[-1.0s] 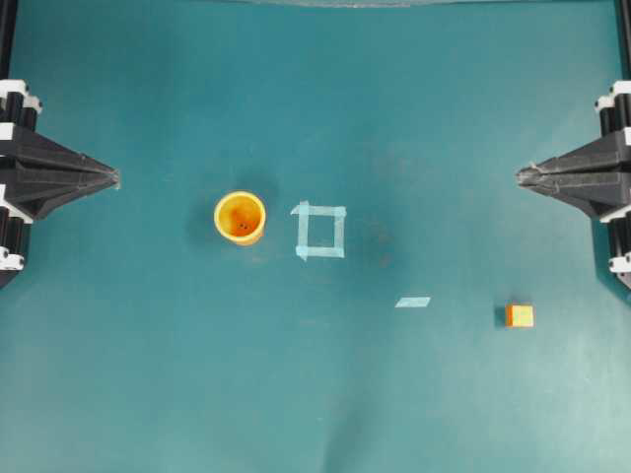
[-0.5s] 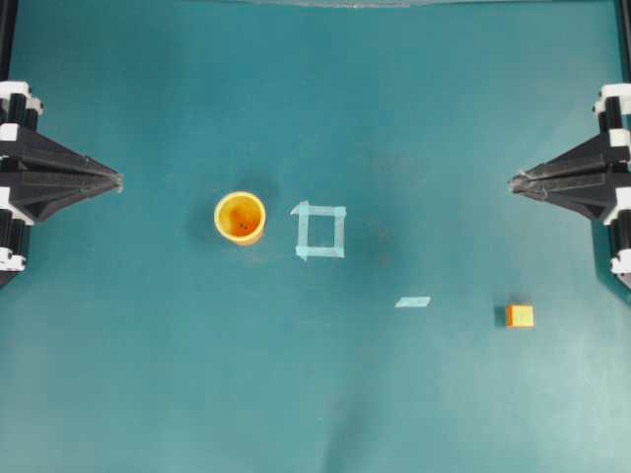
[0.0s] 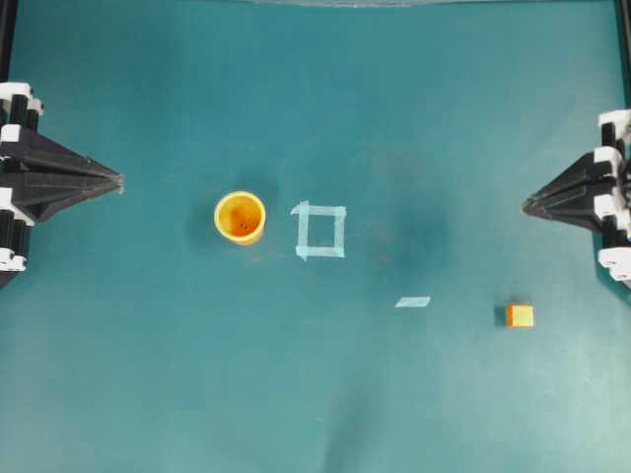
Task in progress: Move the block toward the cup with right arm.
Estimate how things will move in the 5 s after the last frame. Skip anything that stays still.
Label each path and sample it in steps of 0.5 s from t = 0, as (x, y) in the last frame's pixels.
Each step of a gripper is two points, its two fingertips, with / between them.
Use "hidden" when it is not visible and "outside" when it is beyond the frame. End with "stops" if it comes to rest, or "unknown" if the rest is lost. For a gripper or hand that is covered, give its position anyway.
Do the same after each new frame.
orange block: (520, 315) (520, 315) (520, 315) (520, 315) (520, 315) (520, 315) (509, 283) (448, 241) (373, 196) (297, 152) (266, 163)
robot's right gripper: (529, 226)/(529, 206) (534, 269)/(535, 250) (539, 335)/(533, 276) (532, 344)/(526, 283) (531, 351)/(524, 290) (534, 344)/(528, 298) (531, 324)/(525, 276) (478, 231)/(487, 182) (385, 204)/(397, 155) (297, 188)/(309, 139) (252, 194)/(264, 145)

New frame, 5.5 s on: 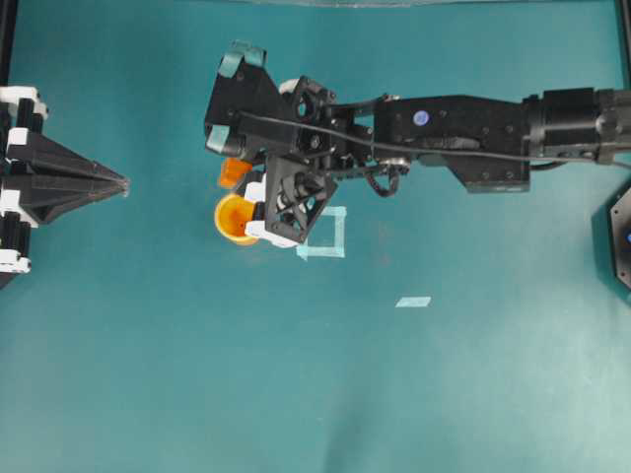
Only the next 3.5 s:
robot's right gripper: (232, 210)/(243, 162) (223, 219)/(234, 171) stops

